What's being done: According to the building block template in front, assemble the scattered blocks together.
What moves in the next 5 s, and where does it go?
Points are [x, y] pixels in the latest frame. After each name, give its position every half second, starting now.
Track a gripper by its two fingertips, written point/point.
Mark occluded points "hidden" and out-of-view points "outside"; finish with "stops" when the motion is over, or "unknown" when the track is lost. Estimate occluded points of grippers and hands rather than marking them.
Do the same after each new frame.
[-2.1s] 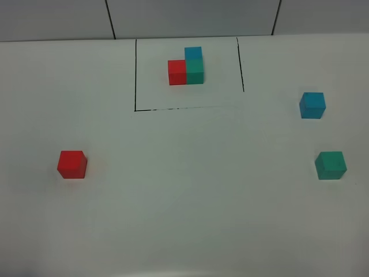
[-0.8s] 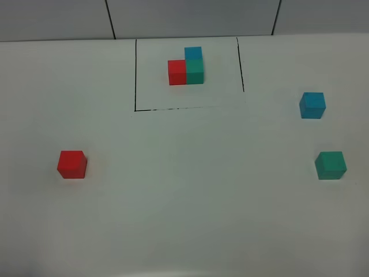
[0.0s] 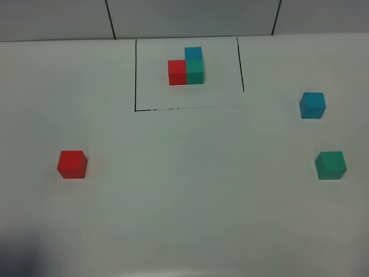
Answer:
red cube: [72, 164] [72, 164] [72, 164] [72, 164] [69, 164] [107, 164] [167, 153] [186, 153] [196, 157] stops
left gripper: outside [8, 173]/[0, 170] [63, 164]/[14, 163] [81, 168]/[36, 168] [80, 173]/[50, 173] [114, 174]/[98, 169] [170, 167]/[163, 151] [187, 170]/[184, 149] [196, 174]/[194, 152] [198, 173]/[196, 149] [204, 163]/[199, 140]

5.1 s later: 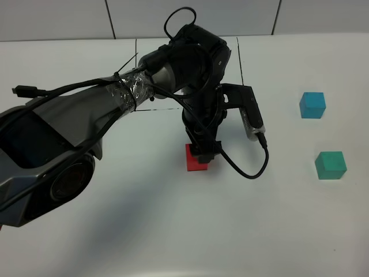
left gripper: [206, 161]/[200, 137] [183, 117]/[171, 97] [94, 91]/[56, 70] [6, 106]/[2, 91] outside outside outside outside outside outside outside

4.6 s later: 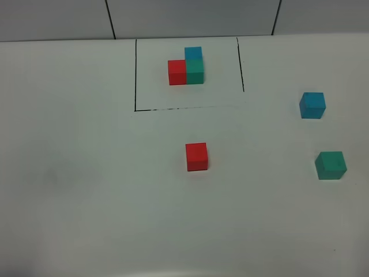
right gripper: outside outside outside outside outside outside [361, 184]/[368, 183] [350, 167]/[368, 166] [331, 163]/[368, 160] [313, 169]/[363, 165] [318, 173]/[352, 170]

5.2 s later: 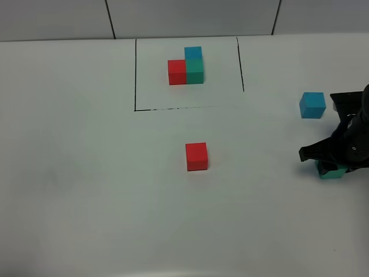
green cube: [332, 164] [280, 145] [247, 151] [229, 153] [224, 155] [221, 155] [217, 156] stops
right gripper: [323, 173]/[348, 171] [277, 167]/[286, 142] [264, 171]/[251, 146] [242, 169]/[234, 146] [235, 173]/[229, 148] [233, 175]/[226, 149] [229, 176]/[223, 150] [228, 176]/[223, 149] [228, 167]/[226, 140] [296, 91]/[348, 81] [292, 98]/[339, 91]

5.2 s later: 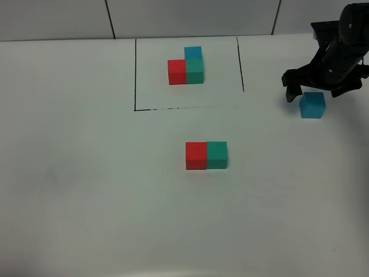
blue cube: [313, 105] [310, 107] [274, 115] [228, 125] [222, 132] [214, 132] [214, 134] [215, 136] stops
right gripper: [290, 101]/[335, 96] [291, 110]/[326, 106] [263, 116]/[288, 111] [215, 125]/[240, 121] [209, 131]/[234, 130] [201, 136]/[226, 135] [202, 138]/[226, 137] stops

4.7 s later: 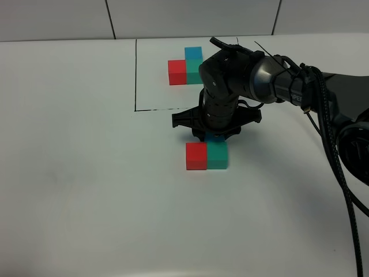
right gripper: [202, 140]/[226, 138] [203, 141]/[227, 140] [204, 143]/[228, 140] [192, 140]/[231, 135] [210, 106]/[257, 99] [278, 99]/[290, 85] [321, 104]/[314, 90] [346, 95]/[335, 79] outside outside outside

